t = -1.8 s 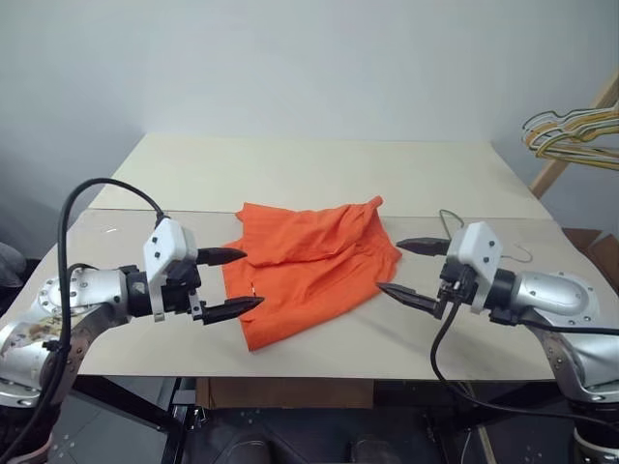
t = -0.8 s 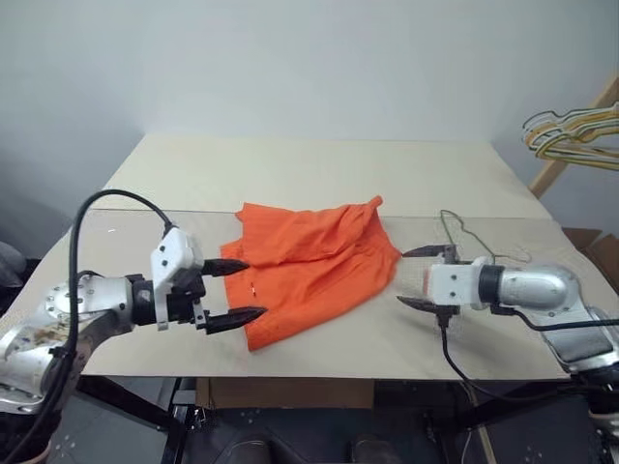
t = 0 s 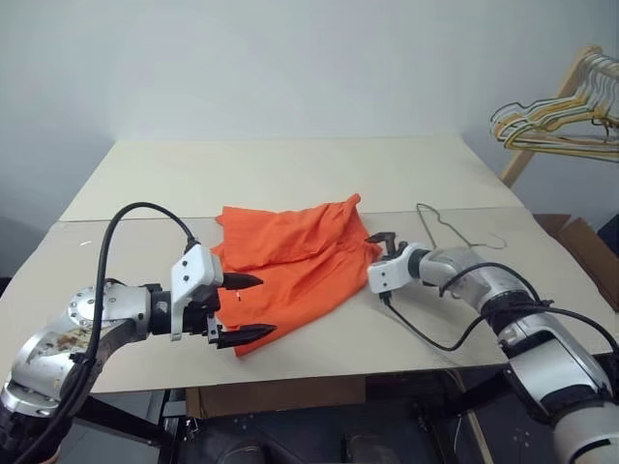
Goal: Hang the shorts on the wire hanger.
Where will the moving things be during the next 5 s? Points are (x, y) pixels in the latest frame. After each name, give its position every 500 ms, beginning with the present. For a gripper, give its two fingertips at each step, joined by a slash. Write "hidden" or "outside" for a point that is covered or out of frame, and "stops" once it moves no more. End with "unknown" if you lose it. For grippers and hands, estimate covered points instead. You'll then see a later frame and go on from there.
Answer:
orange shorts: (284, 270) (279, 269) (274, 268) (275, 268) (280, 281) (271, 192) (287, 106) (287, 209) (277, 271) (276, 295) (280, 301)
olive wire hanger: (450, 246) (450, 246) (450, 246) (453, 248) (456, 250) (452, 246) (444, 242) (419, 239) (434, 245) (437, 245) (441, 249)
left gripper: (264, 281)/(278, 328) (254, 297)/(267, 341) (245, 312)/(256, 354) (229, 325)/(234, 340) (211, 331)/(212, 336) (182, 156)/(183, 161) (192, 34)/(193, 39) (217, 236)/(217, 242) (229, 362)/(231, 366) (232, 388)/(225, 414) (249, 267)/(259, 317)
right gripper: (364, 240)/(368, 274) (357, 252)/(361, 273) (350, 265)/(353, 272) (352, 270)/(353, 275) (364, 292)/(365, 298) (359, 171)/(358, 176) (378, 90)/(377, 95) (362, 220)/(363, 226) (356, 287)/(357, 293) (370, 313)/(372, 331) (447, 236)/(427, 268)

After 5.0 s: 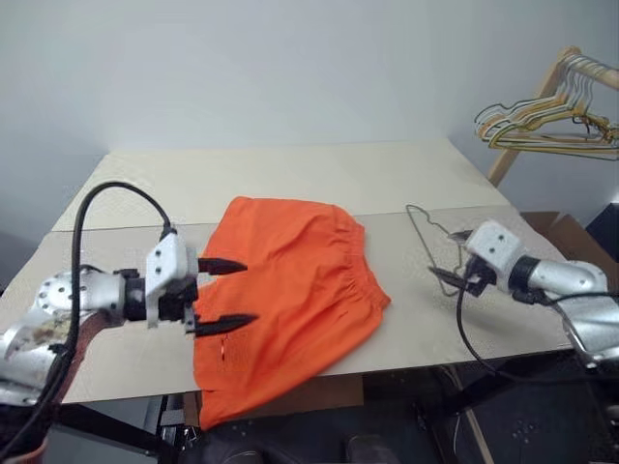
orange shorts: (280, 301) (269, 303) (264, 305) (262, 306) (254, 311) (250, 314) (248, 315) (249, 315) (251, 314) (264, 307) (275, 302)
olive wire hanger: (441, 249) (433, 245) (432, 244) (433, 214) (368, 189) (346, 203) (334, 207) (331, 206) (322, 236) (318, 246) (326, 249)
left gripper: (249, 267)/(259, 317) (262, 250)/(276, 295) (269, 244)/(284, 287) (274, 237)/(288, 279) (268, 183)/(287, 217) (283, 218)/(291, 252) (285, 244)/(289, 273) (282, 251)/(284, 261) (268, 265)/(270, 271) (264, 271)/(266, 276) (264, 273)/(265, 281)
right gripper: (447, 236)/(427, 268) (448, 257)/(438, 274) (454, 266)/(451, 274) (466, 248)/(466, 252) (438, 193)/(437, 197) (417, 191)/(416, 194) (407, 187)/(405, 192) (405, 187)/(403, 191) (403, 208)/(397, 252) (386, 236)/(381, 268) (379, 265)/(377, 272)

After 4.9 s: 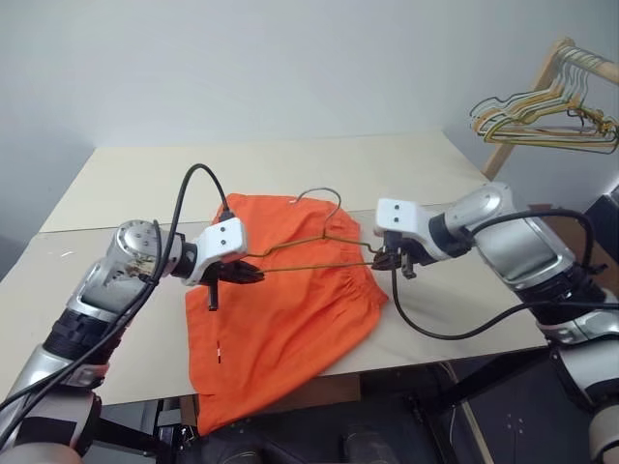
orange shorts: (276, 302) (274, 302) (272, 303) (276, 303) (280, 302) (278, 304) (268, 310) (266, 310) (271, 303) (272, 297) (264, 302)
olive wire hanger: (315, 248) (368, 251) (420, 254) (431, 265) (428, 269) (423, 283) (410, 290) (387, 273) (374, 257) (353, 235) (311, 229)
left gripper: (263, 274)/(264, 278) (266, 268)/(266, 290) (269, 263)/(269, 303) (269, 266)/(269, 313) (268, 270)/(268, 318) (267, 273)/(268, 321) (266, 274)/(267, 323) (265, 273)/(266, 323) (264, 272)/(265, 322) (253, 243)/(253, 293) (239, 197)/(235, 246)
right gripper: (372, 261)/(370, 268) (404, 281)/(403, 287) (436, 301)/(435, 306) (444, 318)/(443, 322) (443, 322)/(443, 326) (446, 339)/(446, 342) (438, 347)/(437, 351) (405, 321)/(405, 325) (388, 301)/(388, 305) (378, 279)/(378, 283) (357, 272)/(357, 276)

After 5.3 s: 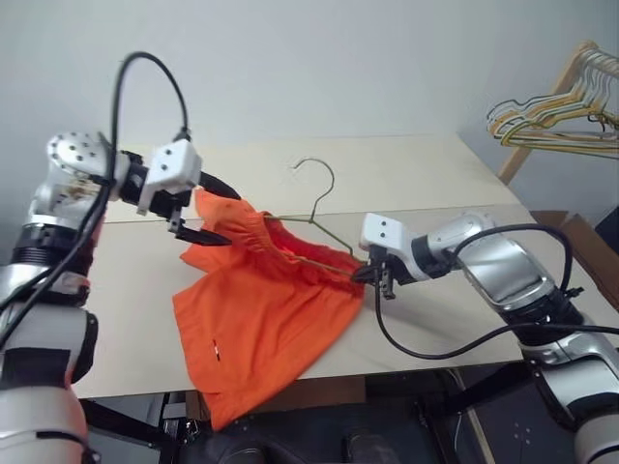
orange shorts: (262, 305) (252, 318) (250, 320) (251, 319) (247, 321) (246, 322) (256, 323) (277, 325) (291, 326) (295, 322) (298, 319)
olive wire hanger: (301, 237) (296, 244) (293, 244) (291, 235) (293, 224) (294, 220) (293, 224) (287, 239) (282, 252) (285, 260) (289, 268)
left gripper: (242, 199)/(233, 243) (246, 226)/(238, 264) (244, 247)/(243, 258) (242, 252)/(242, 258) (245, 252)/(245, 257) (248, 251)/(248, 255) (245, 253)/(245, 258) (240, 262)/(239, 266) (237, 268)/(236, 272) (240, 272)/(239, 276) (242, 276)/(241, 280)
right gripper: (351, 276)/(351, 280) (351, 280)/(351, 284) (350, 275)/(350, 279) (409, 231)/(392, 252) (416, 257)/(393, 281) (358, 285)/(344, 302) (347, 294)/(343, 304) (369, 287)/(368, 294) (381, 285)/(381, 290) (378, 283)/(378, 287) (375, 281)/(375, 285)

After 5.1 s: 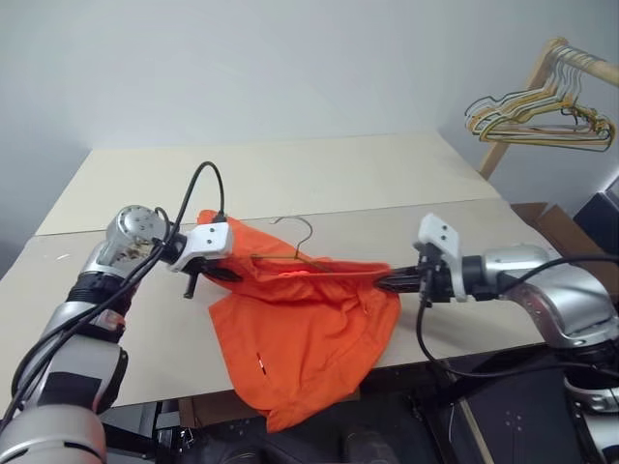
olive wire hanger: (289, 270) (294, 265) (293, 263) (296, 262) (313, 265) (319, 266) (324, 270) (329, 270) (323, 254) (318, 248) (318, 247)
left gripper: (243, 276)/(242, 281) (247, 273)/(246, 278) (247, 273)/(246, 278) (247, 266)/(245, 276) (243, 242)/(238, 280) (232, 246)/(229, 276) (229, 247)/(227, 265) (226, 249)/(228, 258) (251, 252)/(254, 265) (275, 254)/(275, 259) (274, 254)/(274, 259)
right gripper: (374, 280)/(374, 284) (353, 264)/(348, 277) (325, 256)/(320, 268) (310, 260)/(309, 264) (325, 264)/(324, 268) (333, 265)/(332, 269) (340, 270)/(339, 273) (345, 270)/(344, 274) (339, 255)/(338, 259) (336, 250)/(335, 254) (366, 246)/(362, 265)

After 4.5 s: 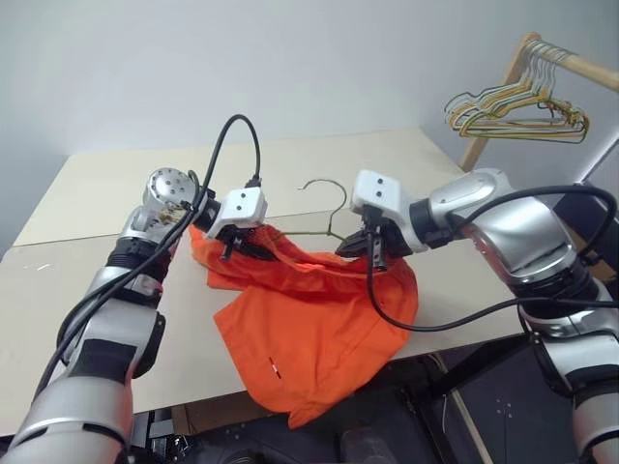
orange shorts: (306, 313) (304, 313) (303, 313) (305, 314) (309, 314) (398, 287) (514, 270) (557, 273) (561, 282) (559, 284) (556, 284)
olive wire hanger: (318, 248) (318, 247) (317, 246) (322, 247) (339, 242) (470, 230) hidden hidden hidden hidden hidden
left gripper: (275, 254)/(275, 259) (274, 254)/(274, 259) (274, 253)/(273, 258) (276, 244)/(275, 254) (283, 195)/(280, 234) (306, 133)/(320, 169) (327, 142)/(341, 178) (329, 151)/(343, 188) (329, 157)/(343, 195) (327, 157)/(341, 196) (321, 160)/(336, 198)
right gripper: (336, 250)/(335, 254) (366, 246)/(362, 265) (397, 242)/(389, 276) (380, 275)/(378, 281) (388, 294)/(386, 299) (471, 299)/(471, 304) (562, 264)/(562, 270) outside outside outside outside

